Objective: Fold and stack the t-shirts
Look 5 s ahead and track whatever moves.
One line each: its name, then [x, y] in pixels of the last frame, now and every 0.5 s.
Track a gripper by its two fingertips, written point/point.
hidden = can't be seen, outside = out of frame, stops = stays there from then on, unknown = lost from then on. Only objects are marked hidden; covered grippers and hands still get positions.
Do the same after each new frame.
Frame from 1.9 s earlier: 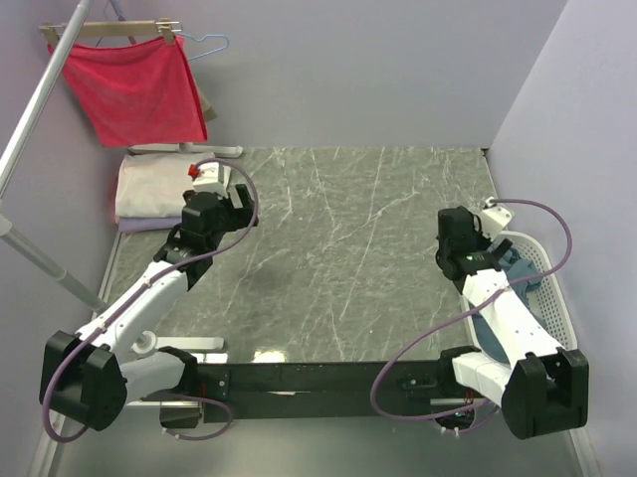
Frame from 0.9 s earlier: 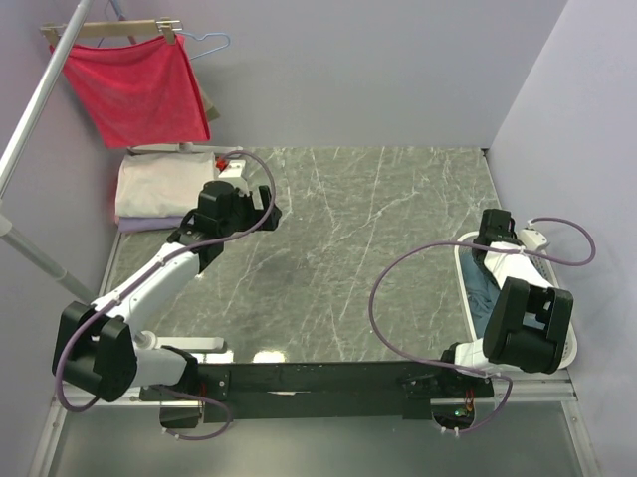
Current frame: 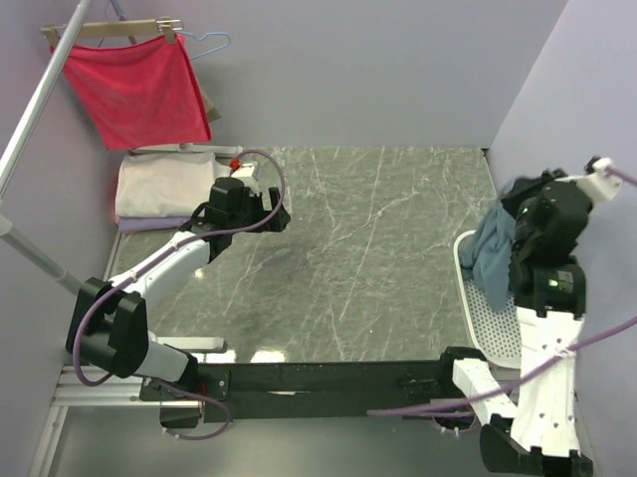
blue t-shirt: [495, 244] [406, 222] [357, 227] [337, 253] [327, 269] [331, 270] [330, 270] [329, 270] [336, 223] [336, 212] [329, 240]
robot's left gripper: [260, 217]/[289, 217] [260, 212]/[289, 212] [236, 208]/[268, 205] [231, 212]/[264, 208] [249, 229]/[280, 228] [231, 229]/[263, 223] [216, 233]/[248, 222] stops
robot's right gripper: [520, 179]/[520, 179] [437, 92]/[437, 92] [326, 161]/[326, 161] [363, 252]/[363, 252] [405, 233]/[418, 238] [327, 259]/[341, 257] [290, 292]/[302, 287] [317, 283]/[317, 283] [326, 201]/[326, 201] [333, 117]/[333, 117] [390, 110]/[390, 110]

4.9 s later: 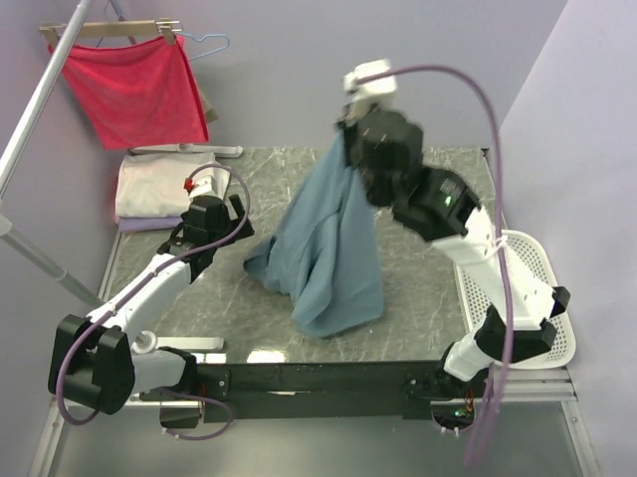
blue t-shirt: [321, 241] [363, 234] [377, 236] [355, 248] [353, 249] [358, 250] [361, 249] [364, 247] [341, 253] [329, 256] [329, 255]
robot's left gripper: [218, 232]/[249, 222] [222, 230]/[253, 220] [219, 230]/[250, 219] [232, 230]/[262, 221] [279, 244]/[305, 240] [310, 269]/[336, 273] [314, 266]/[341, 269] [322, 265]/[323, 265] [295, 191]/[296, 191] [282, 210]/[311, 212] [268, 253]/[299, 254]
robot's right gripper: [355, 123]/[355, 123] [415, 94]/[415, 94] [292, 223]/[294, 223] [376, 193]/[401, 195] [381, 209]/[400, 212] [381, 200]/[399, 204] [382, 212]/[398, 216] [387, 216]/[400, 218] [348, 273]/[360, 272] [350, 234]/[371, 234] [358, 220]/[376, 223]

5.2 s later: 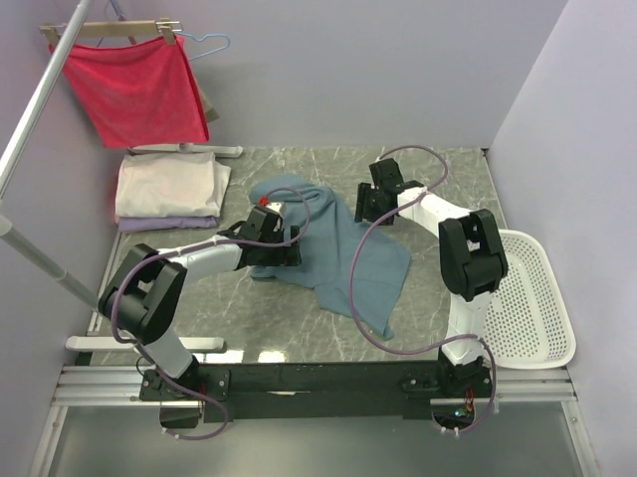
blue t-shirt: [329, 254] [332, 255] [318, 261] [255, 276] [251, 278] [252, 277] [309, 243] [306, 257] [297, 269] [295, 269] [301, 265]
robot's left gripper: [271, 261]/[300, 261] [290, 259]/[290, 259] [271, 219]/[271, 219] [206, 246]/[207, 246] [193, 250]/[194, 250] [194, 247]/[194, 247] [246, 227]/[246, 227] [256, 223]/[257, 223] [244, 239]/[244, 239] stops
robot's right gripper: [356, 221]/[374, 223] [357, 228]/[372, 230] [359, 249]/[359, 249] [315, 288]/[328, 284] [305, 254]/[316, 254] [291, 254]/[292, 254] [358, 176]/[358, 176] [300, 219]/[301, 219] [337, 252]/[358, 250] [344, 277]/[361, 280] [341, 277]/[341, 277]

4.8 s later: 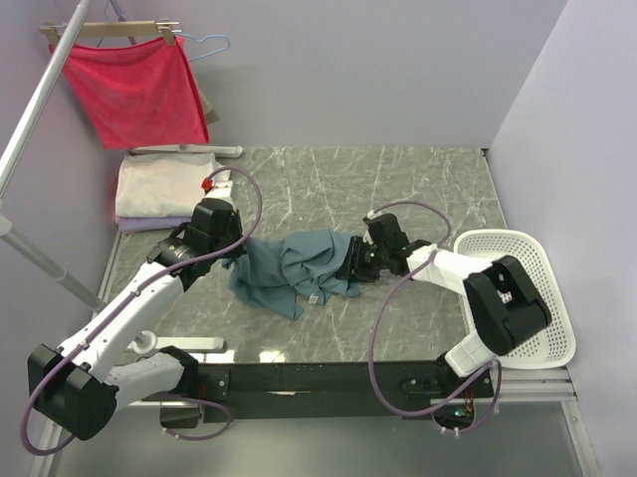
blue t-shirt: [295, 269] [311, 257] [322, 252] [320, 257] [314, 254] [310, 251] [315, 247] [338, 252] [350, 265] [356, 277] [362, 285]
robot's left gripper: [243, 241]/[244, 241] [243, 241]/[244, 241] [253, 243]/[254, 243] [254, 247]/[254, 247] [255, 249]/[256, 249] [258, 252]/[258, 252] [256, 252]/[256, 252] [259, 274]/[272, 275] [269, 247]/[300, 248] [315, 249]/[340, 254] [346, 281]/[355, 286]
robot's right gripper: [337, 276]/[346, 278] [357, 231]/[357, 231] [408, 213]/[408, 213] [392, 189]/[392, 189] [374, 205]/[395, 210] [347, 223]/[363, 228] [369, 209]/[369, 209] [413, 151]/[413, 151] [422, 203]/[422, 203] [441, 227]/[441, 227] [436, 234]/[437, 234]

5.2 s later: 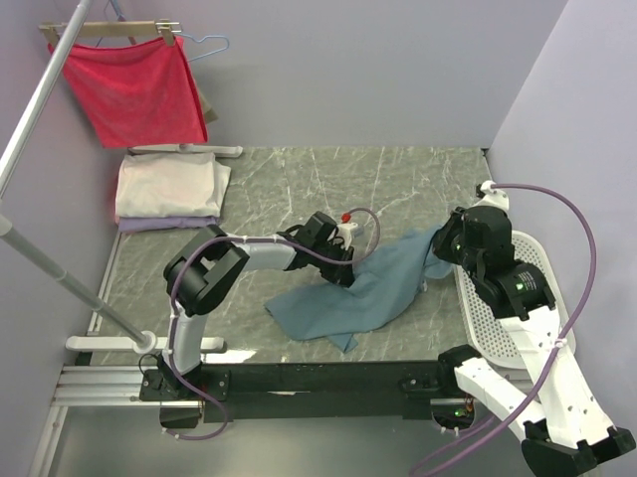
blue t-shirt: [363, 288] [334, 240] [323, 274] [320, 282] stops
robot's left gripper: [354, 286]/[355, 287] [295, 204]/[295, 205] [302, 308]/[305, 309] [299, 243]/[331, 250] [288, 244]/[315, 248] [290, 235]/[306, 236] [294, 236]/[307, 236] [295, 239]/[306, 239] [299, 242]/[305, 242] stops
robot's right gripper: [435, 234]/[435, 235] [426, 219]/[428, 219] [404, 242]/[404, 242] stops

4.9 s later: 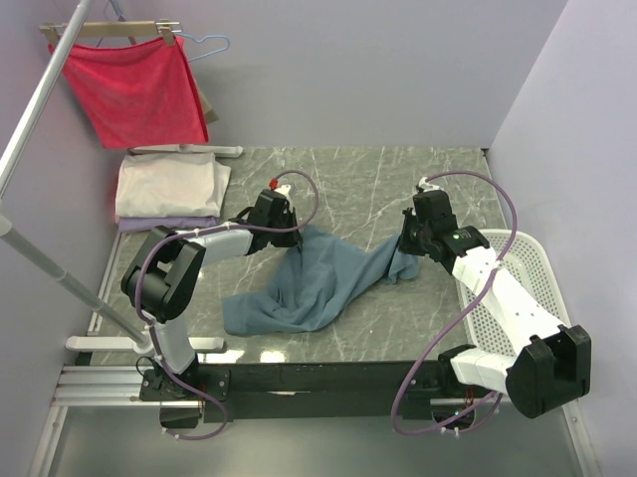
blue t-shirt: [318, 282] [318, 282] [318, 282] [318, 282] [318, 282] [318, 281] [318, 278] [314, 257] [315, 221] [340, 237] [331, 286]
robot's left gripper: [301, 240]/[302, 240] [300, 241]/[303, 241] [299, 239]/[305, 239] [302, 241]/[302, 241] [301, 241]/[304, 241] [302, 239]/[302, 239] [298, 228]/[298, 228] [235, 179]/[235, 179] [185, 144]/[185, 144] [187, 170]/[188, 170] [205, 177]/[206, 177]
robot's right gripper: [400, 244]/[400, 244] [400, 244]/[400, 244] [399, 244]/[399, 244] [399, 244]/[399, 244] [399, 244]/[399, 244] [399, 244]/[399, 244] [400, 244]/[400, 244] [417, 241]/[417, 241] [451, 197]/[451, 197] [480, 203]/[480, 202] [435, 167]/[435, 167]

